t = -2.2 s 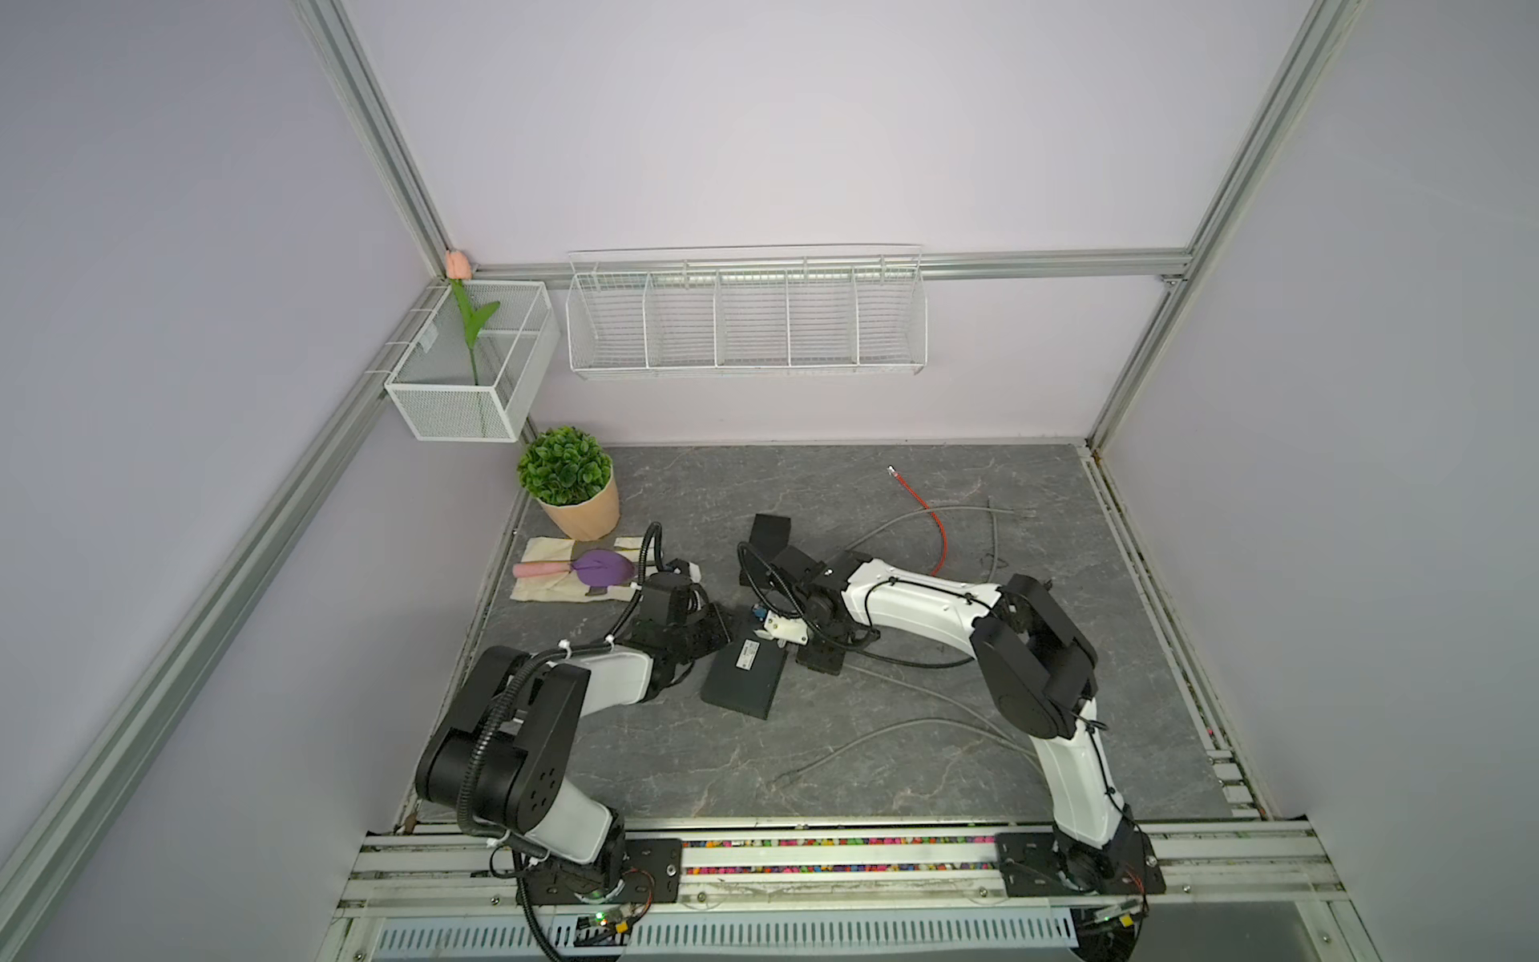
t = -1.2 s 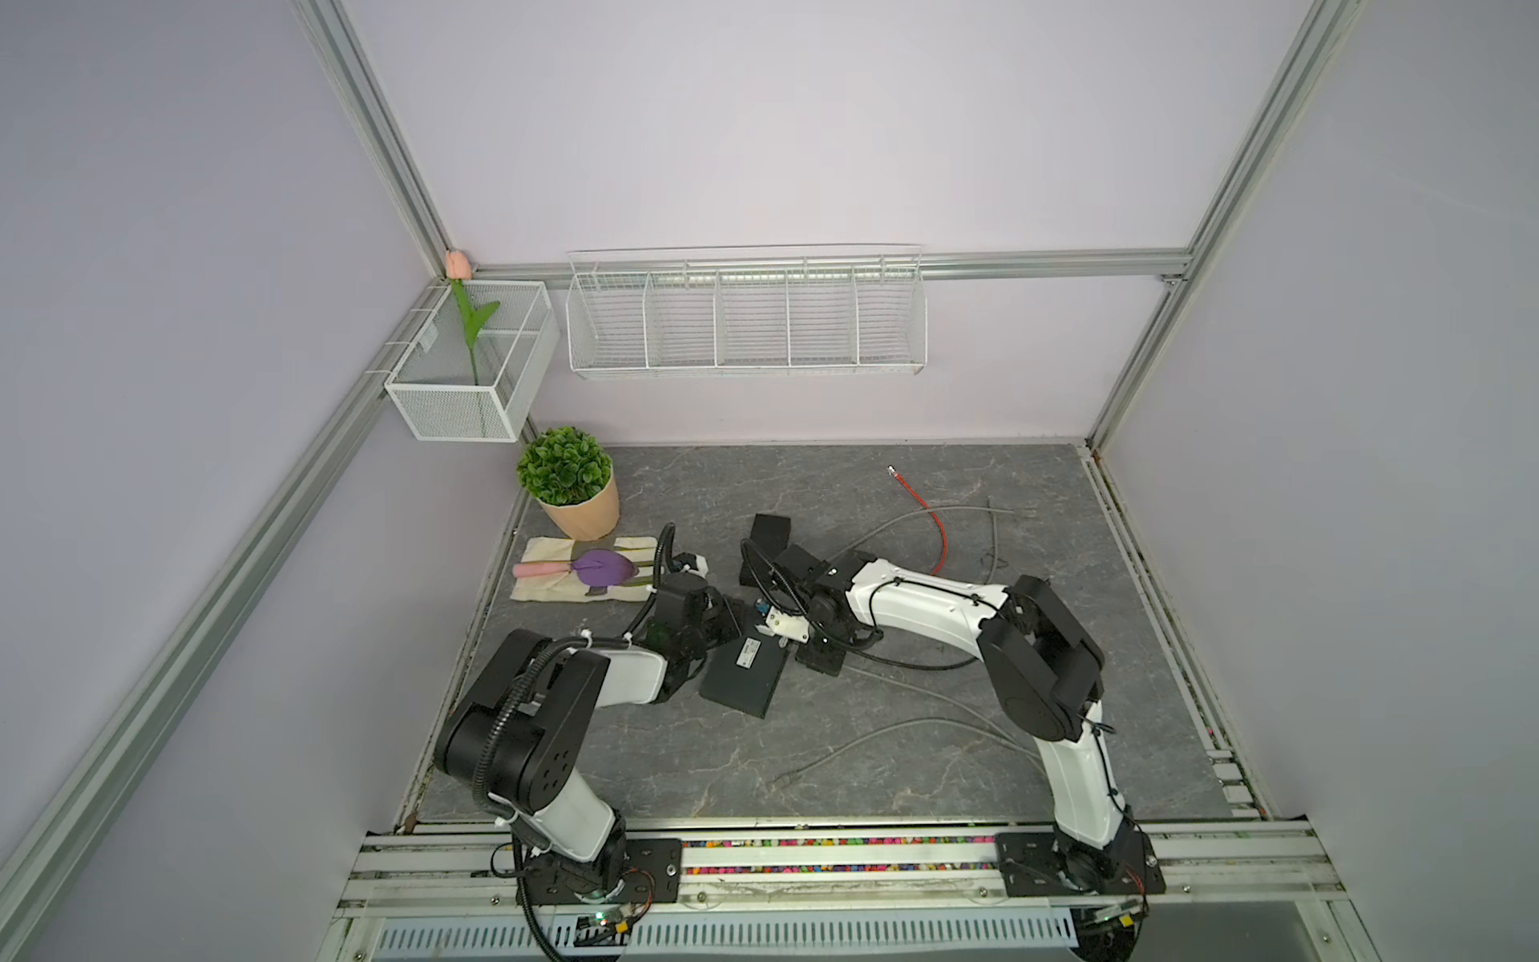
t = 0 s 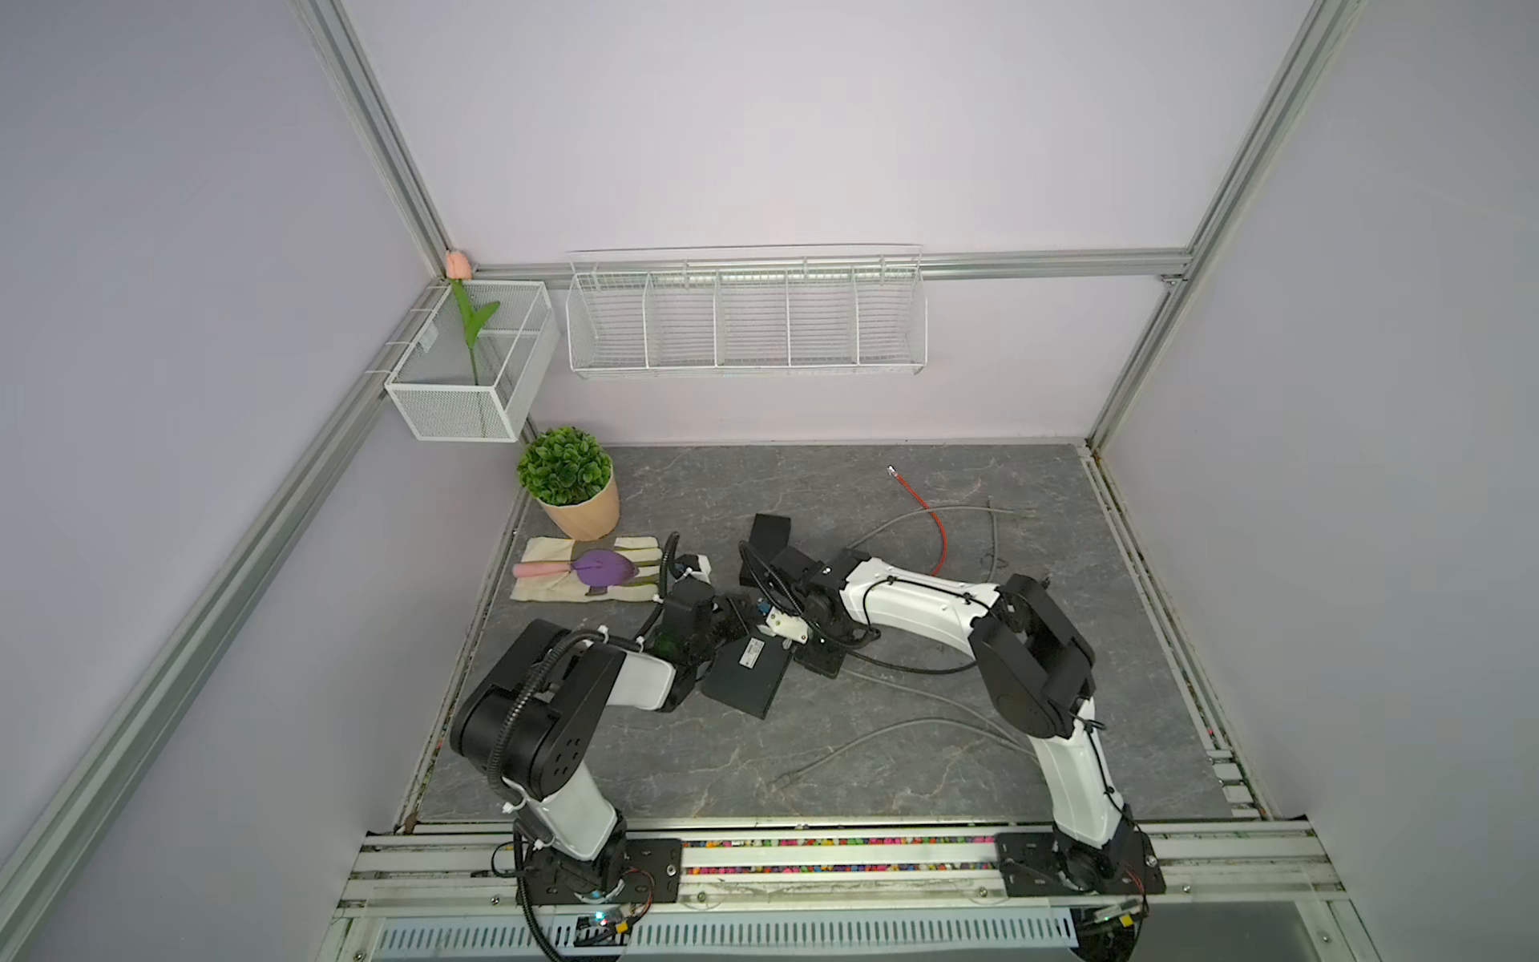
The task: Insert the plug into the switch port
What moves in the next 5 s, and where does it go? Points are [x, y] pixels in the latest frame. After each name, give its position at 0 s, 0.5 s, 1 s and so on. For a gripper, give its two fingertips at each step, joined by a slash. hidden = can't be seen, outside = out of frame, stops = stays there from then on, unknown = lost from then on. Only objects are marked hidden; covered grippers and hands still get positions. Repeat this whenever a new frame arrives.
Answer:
grey ethernet cable: [931, 719] [931, 719] [931, 719] [931, 719] [931, 719] [933, 717] [943, 709] [955, 702] stops
left gripper: [748, 613]/[738, 635] [735, 600]/[727, 625] [716, 577]/[712, 609] [705, 614]/[703, 648] [697, 654]/[697, 688] [695, 648]/[696, 681] [697, 616]/[700, 647] [762, 611]/[761, 638] [803, 608]/[801, 631] [815, 607]/[813, 627] [811, 598]/[813, 624]
right gripper: [798, 654]/[808, 669] [794, 649]/[806, 664] [786, 640]/[803, 657] [785, 715]/[804, 727] [784, 784]/[803, 791] [779, 777]/[798, 784] [803, 729]/[818, 738] [838, 689]/[849, 699] [843, 654]/[851, 664] [819, 629]/[826, 638] [814, 624]/[819, 631]

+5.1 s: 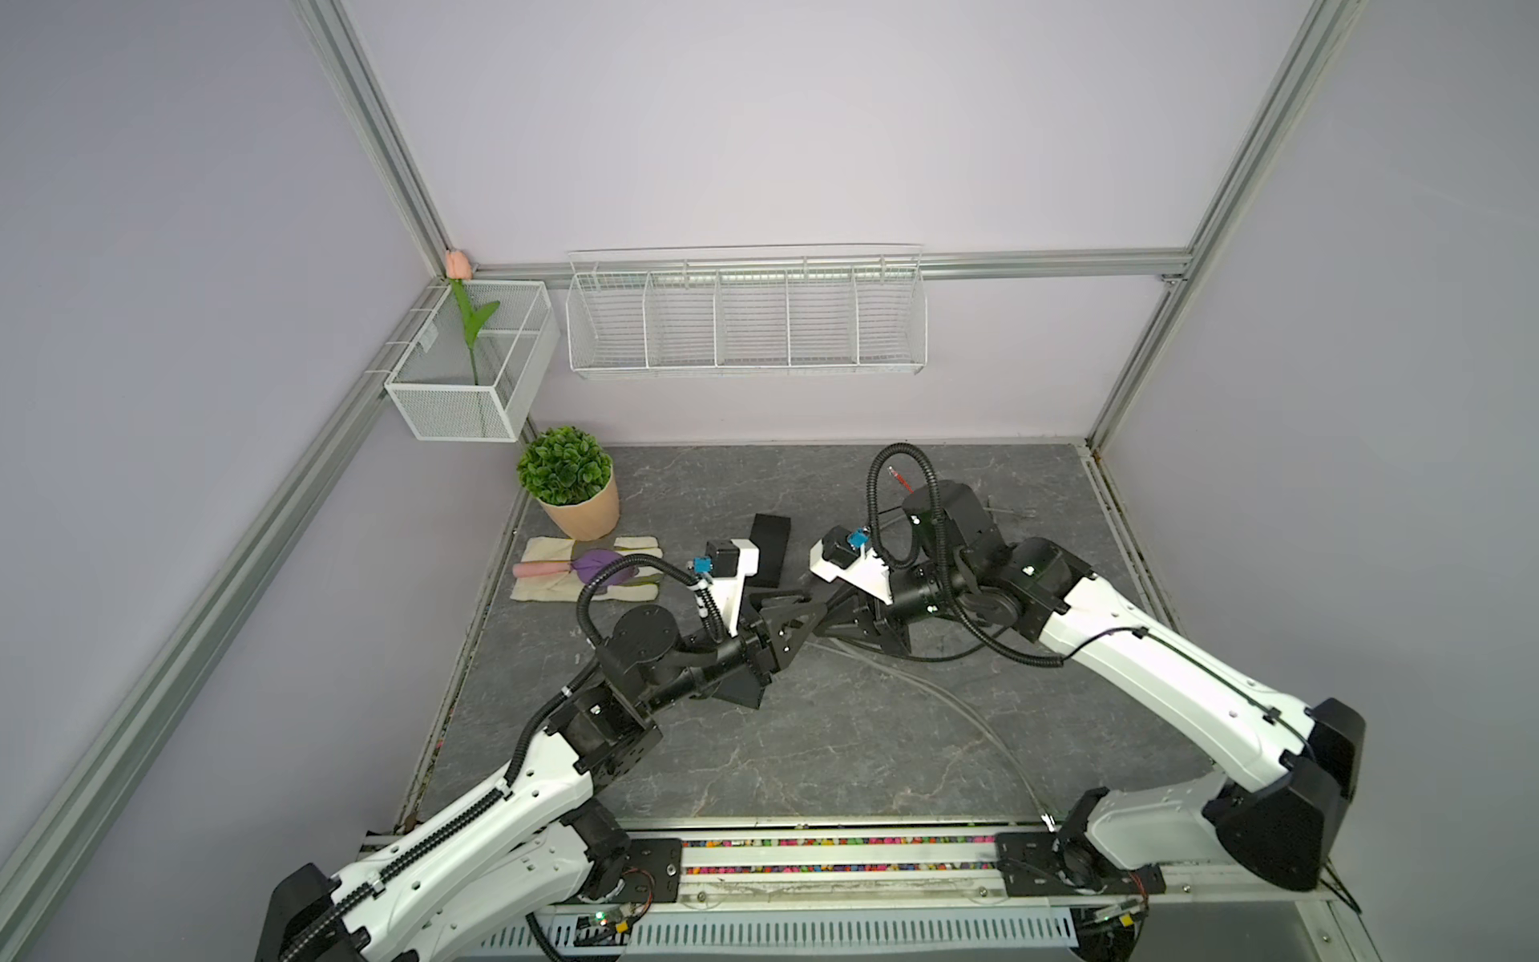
left gripper: [810, 596]/[813, 623] [815, 596]/[815, 621] [820, 596]/[817, 619] [823, 594]/[818, 617] [824, 591]/[819, 614] [825, 588]/[820, 611] [803, 591]/[796, 618] [760, 587]/[758, 615] [718, 583]/[719, 612] [713, 605]/[715, 633] [714, 614]/[717, 643]
right gripper: [813, 623]/[818, 630] [815, 623]/[820, 630] [817, 623]/[822, 630] [820, 623]/[825, 630] [824, 623]/[829, 630] [829, 623]/[834, 630] [825, 617]/[830, 624] [826, 637]/[833, 646] [827, 657]/[836, 667] [811, 671]/[821, 681] [801, 675]/[810, 684]

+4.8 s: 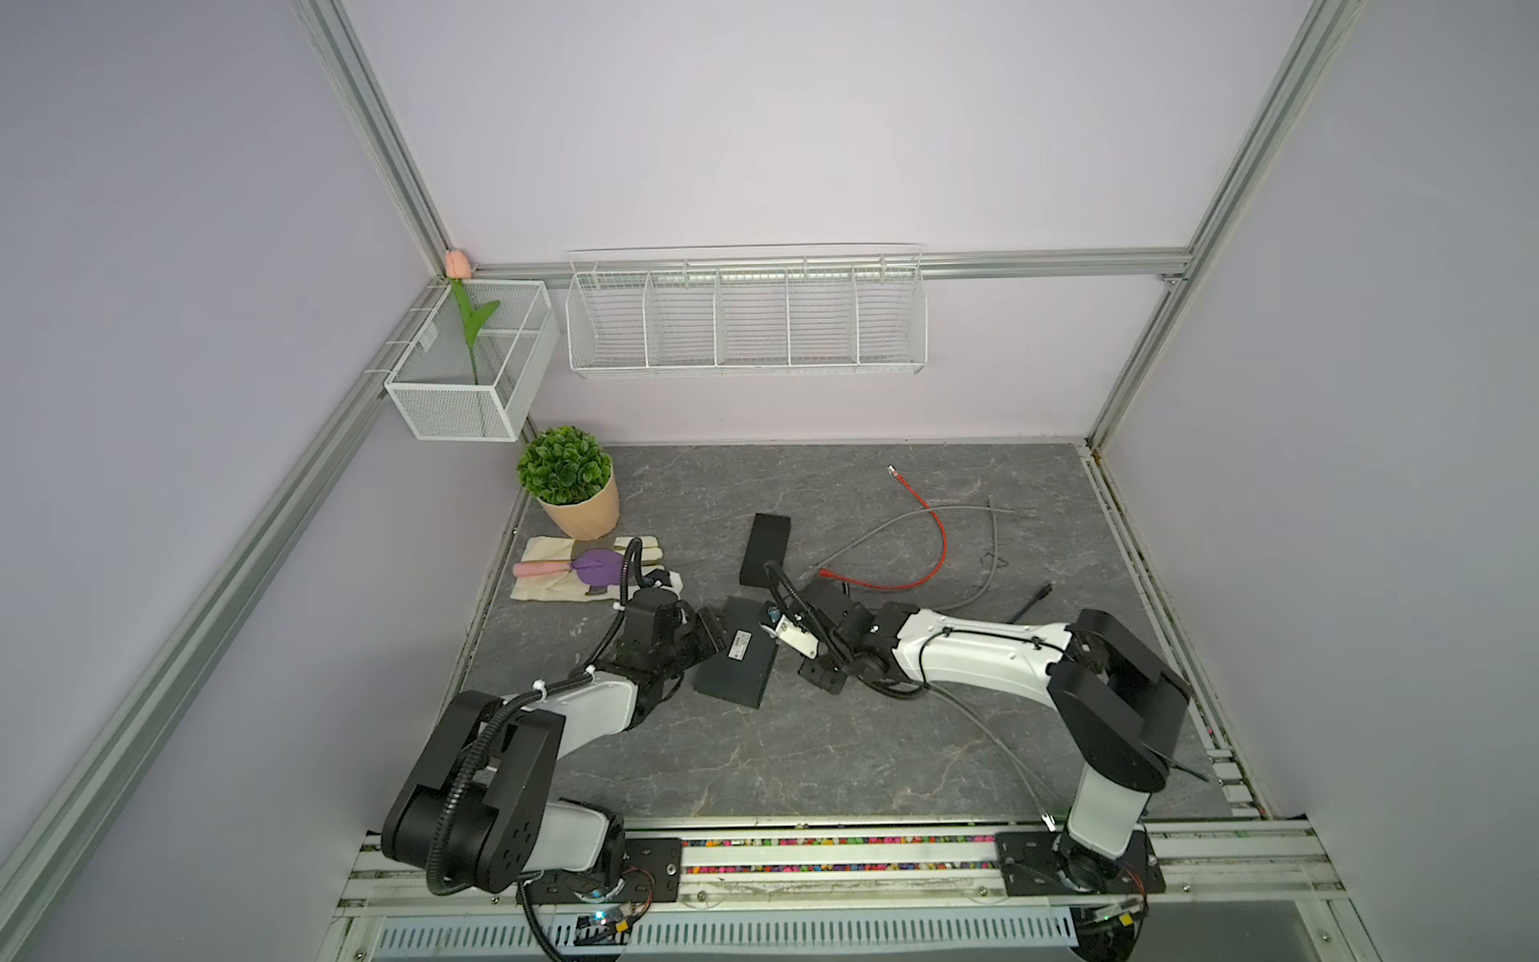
right gripper: [801, 671]/[810, 681] [801, 681]/[810, 690] [796, 690]/[806, 697] [792, 694]/[802, 701] stops

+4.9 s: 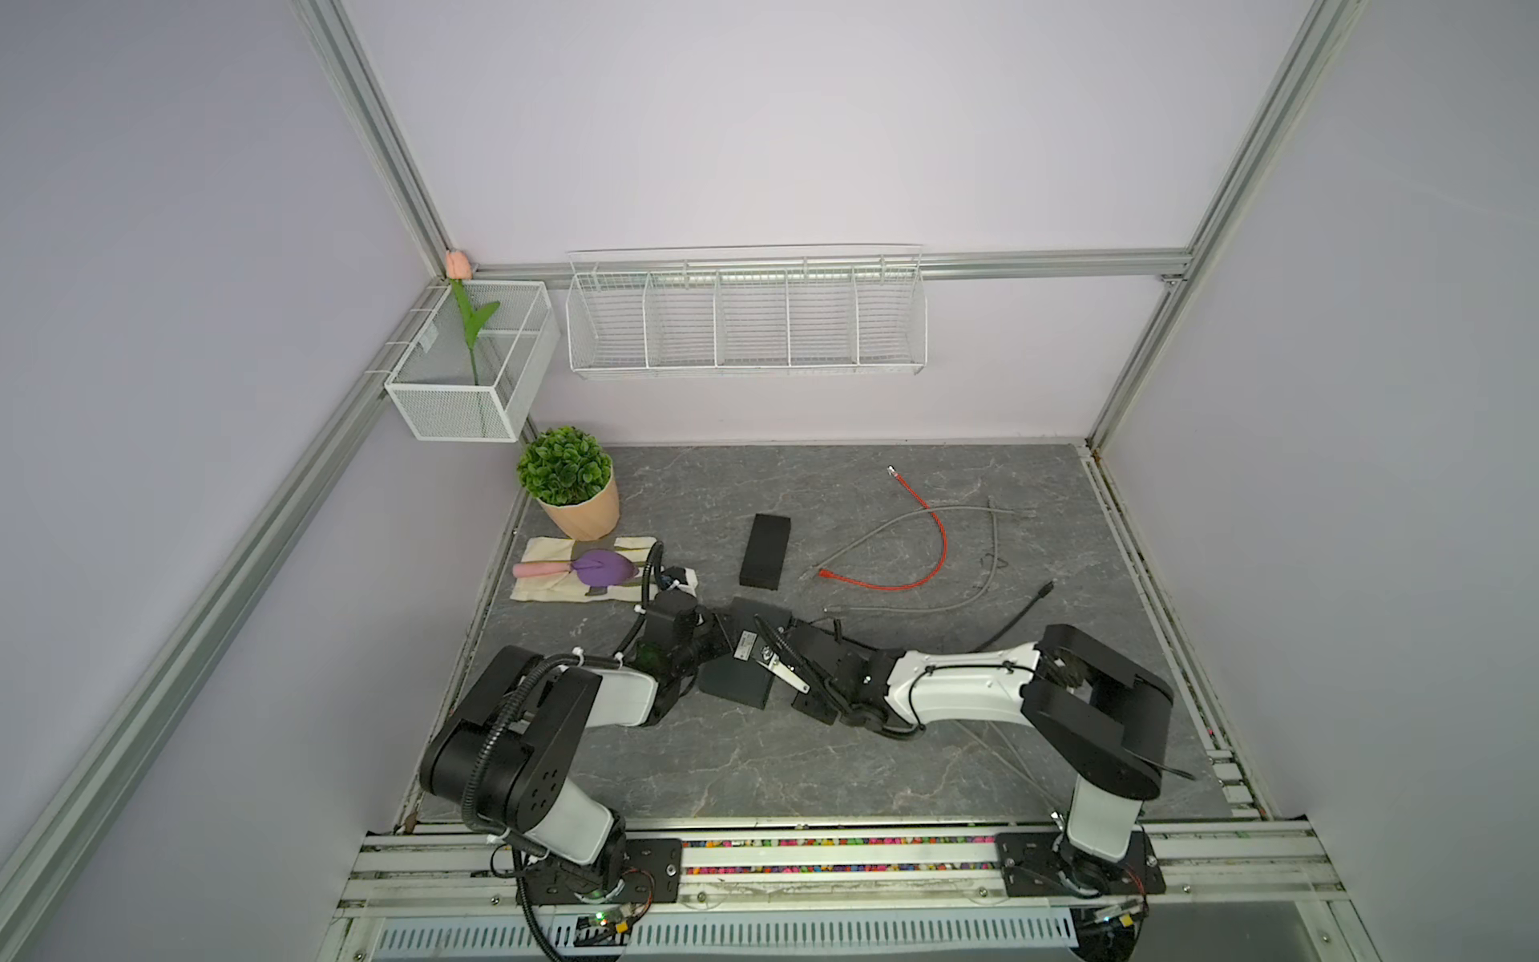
large black network switch: [743, 652] [743, 652] [729, 643] [697, 640] stops
black cable: [928, 659] [928, 659] [914, 659] [890, 671] [890, 671] [890, 673] [890, 673] [891, 670] stops
grey ethernet cable: [931, 705] [931, 705] [919, 705] [885, 721] stops
grey ethernet cable: [938, 690] [938, 690] [926, 697] [897, 707] [897, 707] [897, 707] [897, 701] [897, 689] [897, 677] stops
left gripper: [731, 618]/[729, 645] [733, 616]/[731, 642] [728, 605]/[728, 633] [685, 591]/[687, 622] [674, 611]/[681, 642] [681, 609]/[690, 640] [688, 612]/[695, 643] [699, 591]/[705, 622] [718, 550]/[721, 577] [737, 502]/[739, 523] [740, 496]/[742, 513]
right gripper: [791, 702]/[801, 709] [791, 700]/[801, 707] [777, 691]/[787, 698] [735, 673]/[748, 683] [737, 672]/[753, 685] [827, 722]/[856, 749] [877, 757]/[902, 783] [892, 718]/[913, 746] [898, 654]/[917, 686] [867, 551]/[886, 576] [827, 507]/[847, 523]

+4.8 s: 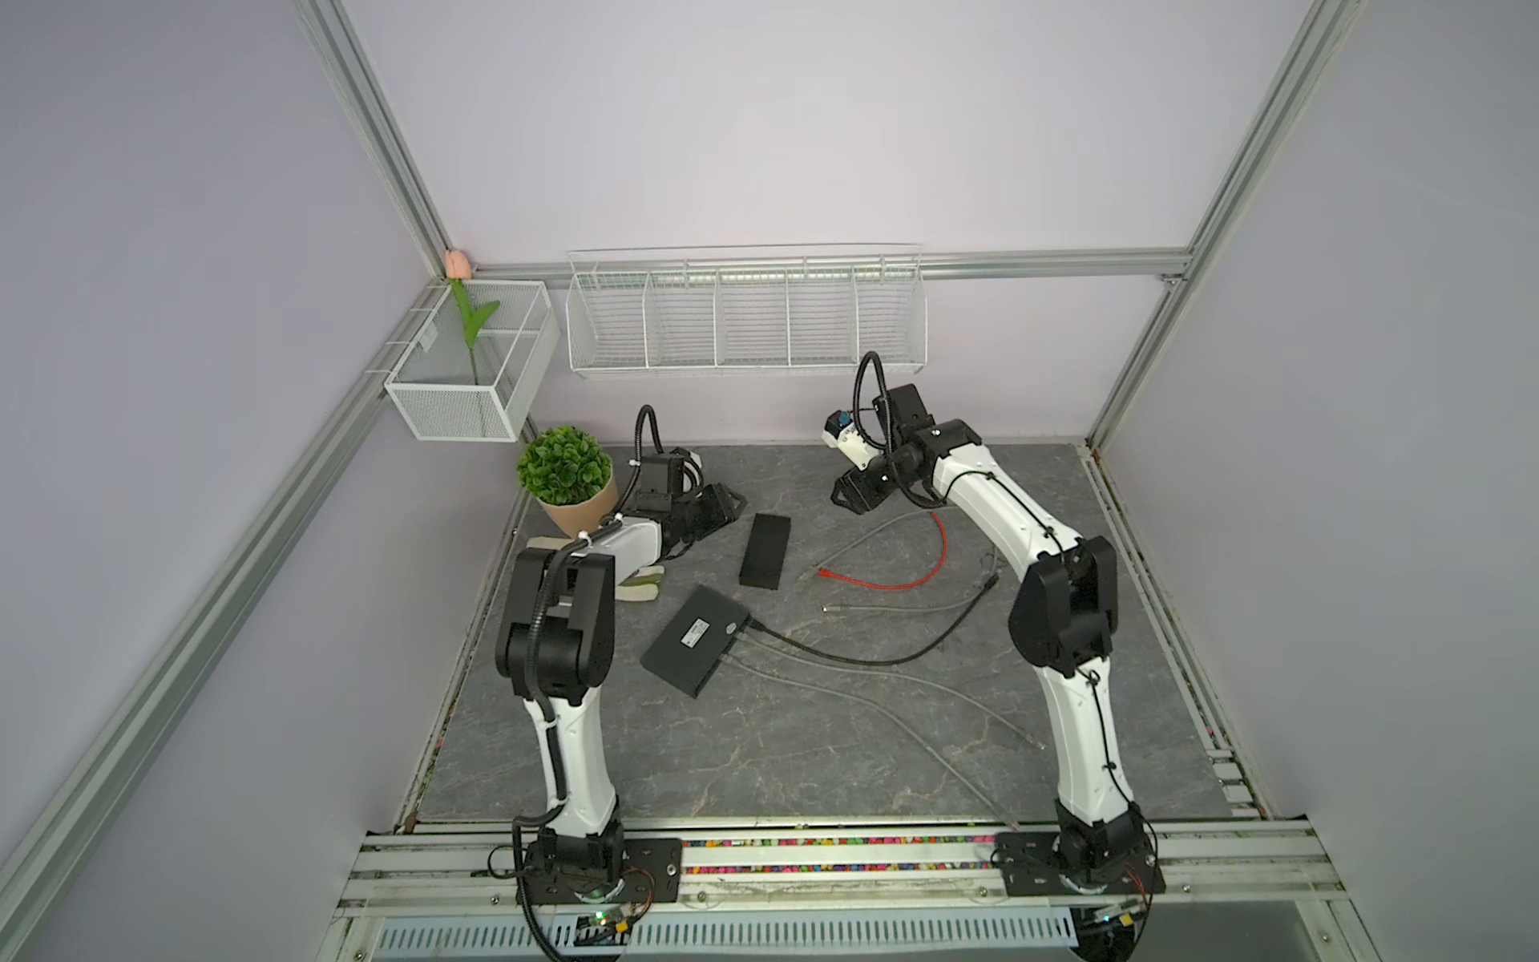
grey ethernet cable: [911, 515] [911, 515] [911, 515] [911, 515] [911, 515] [914, 521] [924, 532] [929, 548] [917, 562] stops
left gripper: [738, 493]/[741, 510] [741, 499]/[743, 516] [744, 505]/[745, 522] [747, 509]/[747, 526] [749, 506]/[749, 522] [753, 493]/[750, 511] [765, 480]/[759, 500] [791, 473]/[783, 494] [818, 473]/[810, 491] [830, 475]/[823, 495] [831, 482]/[825, 495]
right gripper: [832, 493]/[851, 510] [822, 523]/[843, 537] [812, 553]/[835, 564] [802, 571]/[826, 581] [800, 576]/[819, 584] [803, 566]/[818, 574] [819, 526]/[829, 533] [836, 486]/[843, 493] [831, 497]/[836, 504] stops

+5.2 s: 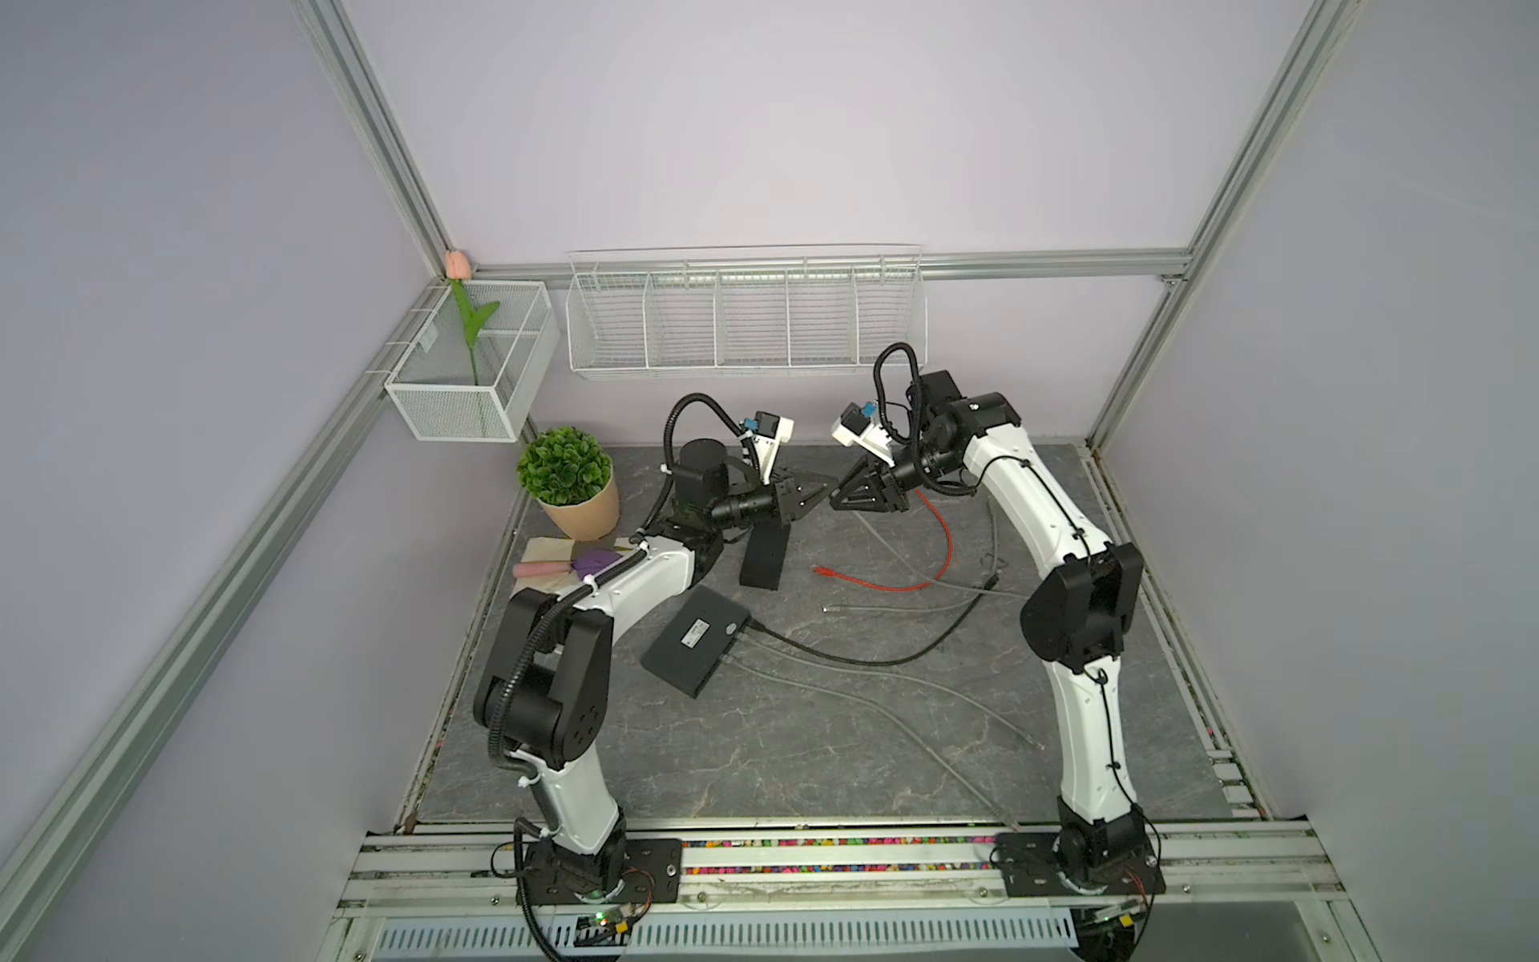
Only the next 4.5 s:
left gripper: [830, 486]/[825, 493] [826, 484]/[821, 492] [822, 481]/[818, 491] [820, 480]/[815, 491] [818, 479]/[813, 491] [814, 472]/[815, 491] [772, 457]/[771, 478] [753, 470]/[748, 488] [770, 495]/[766, 512] [785, 511]/[780, 531]
right gripper: [830, 495]/[834, 507] [833, 491]/[842, 508] [837, 488]/[851, 505] [833, 499]/[848, 513] [830, 510]/[844, 522] [830, 505]/[842, 515] [827, 498]/[839, 508] [832, 520]/[843, 530] [835, 542]/[845, 552] [833, 543]/[843, 553]

